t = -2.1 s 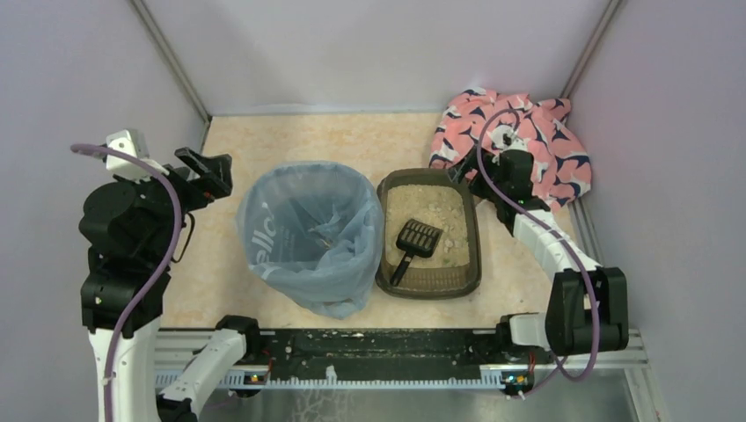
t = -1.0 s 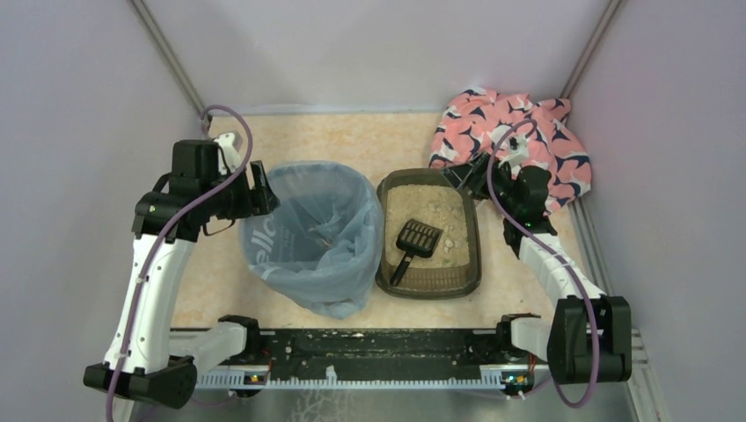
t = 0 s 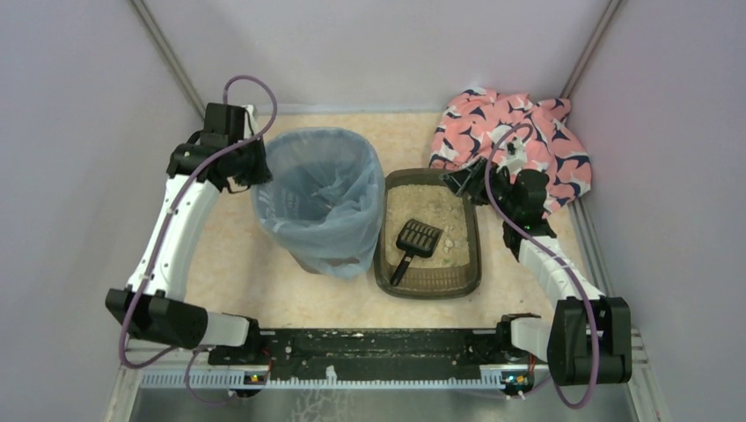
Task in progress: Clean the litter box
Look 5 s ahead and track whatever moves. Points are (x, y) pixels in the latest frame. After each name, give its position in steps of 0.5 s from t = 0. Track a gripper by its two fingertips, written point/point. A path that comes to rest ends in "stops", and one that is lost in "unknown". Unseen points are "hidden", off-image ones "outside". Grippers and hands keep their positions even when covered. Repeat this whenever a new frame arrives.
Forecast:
bin lined with blue bag: (319, 200) (321, 190) (321, 190) (317, 190) (309, 191) (299, 195) stops
robot's left gripper: (269, 177)/(269, 177) (242, 168)/(278, 160) (235, 159)/(272, 149) (248, 178)/(282, 170) (247, 177)/(282, 169) (260, 148)/(294, 146) (280, 149)/(311, 148) (291, 153)/(323, 154) (288, 156)/(321, 158) (287, 157)/(319, 158) (298, 162)/(327, 159)
robot's right gripper: (442, 175)/(459, 180) (442, 176)/(460, 181) (400, 181)/(420, 179) (361, 212)/(382, 206) (356, 214)/(377, 207) (391, 191)/(419, 189) (444, 188)/(475, 191) (464, 221)/(468, 220) (447, 206)/(467, 201) (442, 188)/(477, 186) (407, 235)/(435, 238)

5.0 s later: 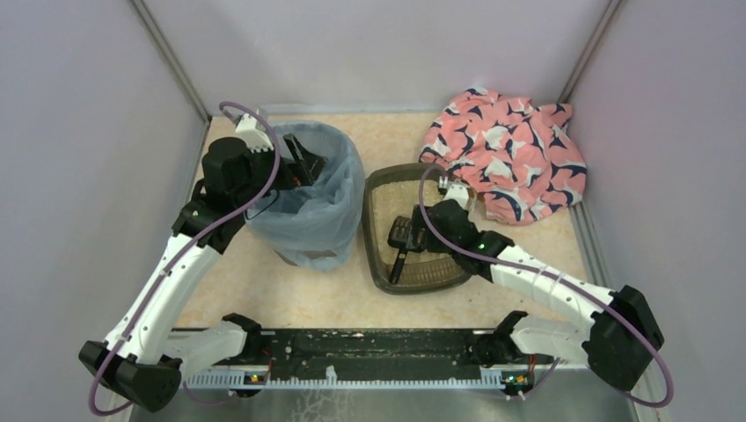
black slotted litter scoop: (407, 241) (399, 240) (395, 241) (398, 243) (407, 235) (416, 202) (411, 184) (381, 202) (371, 200) (347, 171) (343, 163)
robot's left gripper: (298, 162)/(327, 159) (293, 167)/(322, 164) (292, 171)/(321, 168) (292, 171)/(321, 168) (298, 171)/(326, 167) (326, 159)/(348, 158) (358, 149)/(363, 155) (376, 186)/(376, 186) (374, 196)/(374, 196) (343, 183)/(343, 183) (347, 177)/(347, 177)
robot's right gripper: (407, 233)/(435, 236) (388, 247)/(413, 248) (389, 248)/(397, 249) (391, 252)/(391, 252) (411, 243)/(413, 243) (419, 214)/(421, 214) (424, 204)/(426, 202) (399, 218)/(401, 216) (402, 209)/(421, 191) (436, 163)/(463, 163) (366, 152)/(391, 159)

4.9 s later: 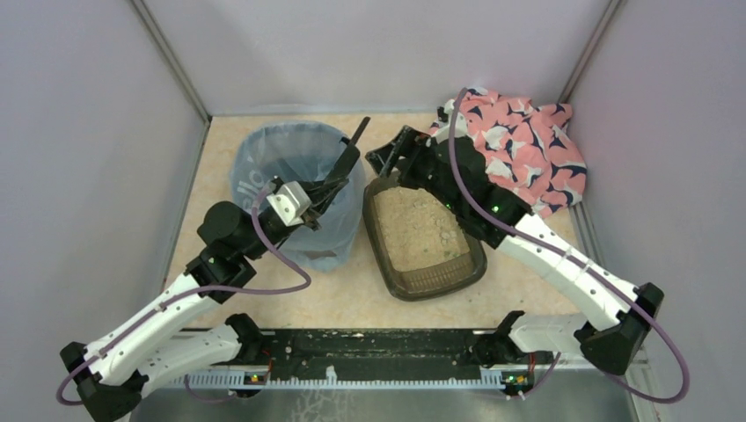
black slotted litter scoop: (343, 163) (343, 164) (338, 166) (354, 162) (371, 159) (390, 159) (415, 163) (415, 167) (406, 171) stops
robot's left gripper: (347, 177)/(347, 177) (348, 182)/(348, 182) (343, 183)/(343, 183) (339, 181)/(348, 192) (320, 159)/(352, 189) (355, 166)/(377, 191) (345, 169)/(350, 182) (400, 196)/(387, 197) (411, 192)/(395, 196) (416, 185)/(416, 185) (402, 179)/(402, 179)
robot's right gripper: (369, 154)/(394, 161) (329, 123)/(353, 131) (338, 122)/(349, 127) (348, 123)/(348, 123) (385, 99)/(385, 99) (404, 92)/(404, 92) (440, 90)/(440, 90) (439, 106)/(439, 106) (421, 105)/(421, 105) (432, 114)/(434, 107) (431, 136)/(448, 123)

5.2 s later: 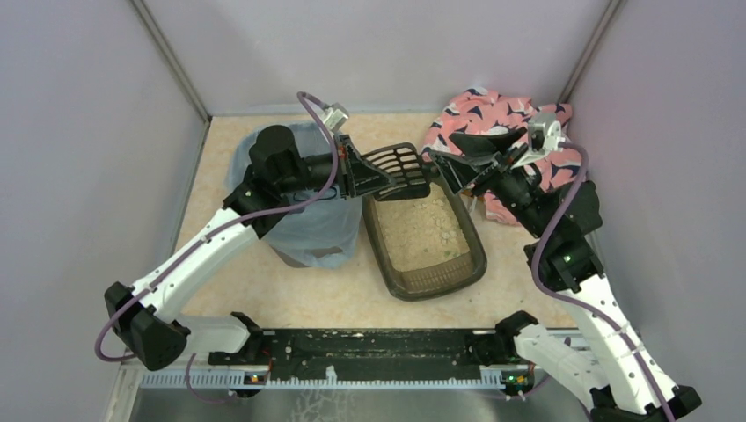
black slotted litter scoop: (409, 171) (407, 175) (406, 179) (406, 180) (418, 162) (443, 143) (435, 171) (430, 190) (424, 194) (418, 206) (421, 217)
robot's left gripper: (395, 179)/(395, 179) (392, 184)/(392, 184) (390, 193)/(390, 193) (390, 191)/(390, 191) (386, 186)/(390, 195) (369, 161)/(381, 178) (350, 133)/(362, 166) (327, 135)/(349, 164) (322, 141)/(346, 167) (324, 142)/(348, 167) (327, 147)/(351, 169)
robot's right gripper: (433, 148)/(450, 134) (438, 178)/(455, 157) (431, 172)/(445, 154) (433, 168)/(434, 166) (444, 154)/(446, 153) (461, 129)/(463, 128) (441, 164)/(443, 164) (422, 171)/(424, 171) (428, 171)/(430, 171) (420, 189)/(422, 189) (432, 194)/(434, 194)

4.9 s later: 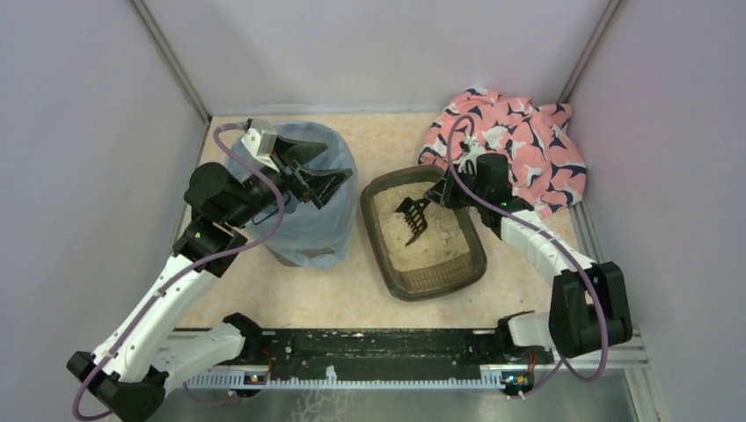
black slotted litter scoop: (418, 215) (427, 223) (432, 216) (436, 214) (437, 215) (438, 214) (440, 206) (438, 179) (402, 150) (356, 125) (316, 133)
robot's left gripper: (326, 145)/(350, 168) (327, 147)/(351, 169) (328, 147)/(352, 168) (335, 149)/(358, 168) (334, 149)/(358, 167) (330, 149)/(355, 167) (329, 149)/(354, 166) (313, 148)/(341, 164) (301, 150)/(331, 166) (294, 152)/(326, 166) (277, 151)/(312, 163)
robot's right gripper: (426, 193)/(428, 194) (446, 200)/(447, 201) (458, 196)/(459, 197) (462, 194)/(463, 195) (463, 199)/(464, 199) (465, 198)/(466, 199) (468, 194)/(468, 195) (473, 164)/(474, 165) (445, 119)/(446, 120) (386, 96)/(387, 97) (321, 107)/(323, 107)

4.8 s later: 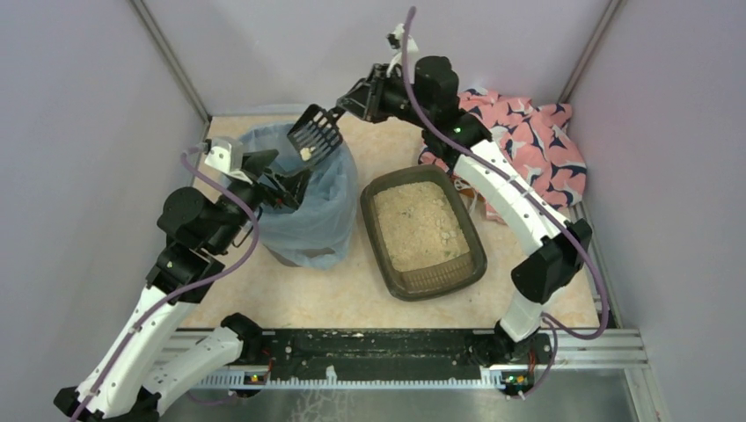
black slotted litter scoop: (323, 129) (303, 141) (399, 117) (439, 167) hidden hidden hidden hidden hidden hidden hidden
robot's left gripper: (278, 150)/(313, 163) (278, 152)/(313, 163) (281, 152)/(316, 164) (293, 154)/(325, 167) (301, 156)/(332, 169) stops
robot's right gripper: (338, 102)/(340, 101) (300, 125)/(301, 123) (437, 78)/(438, 79) (466, 147)/(468, 148) (427, 190)/(429, 189) (417, 170)/(419, 169) (413, 178)/(415, 177) (417, 180)/(419, 179) (418, 179)/(420, 178) (422, 174)/(424, 173) (416, 182)/(418, 181)

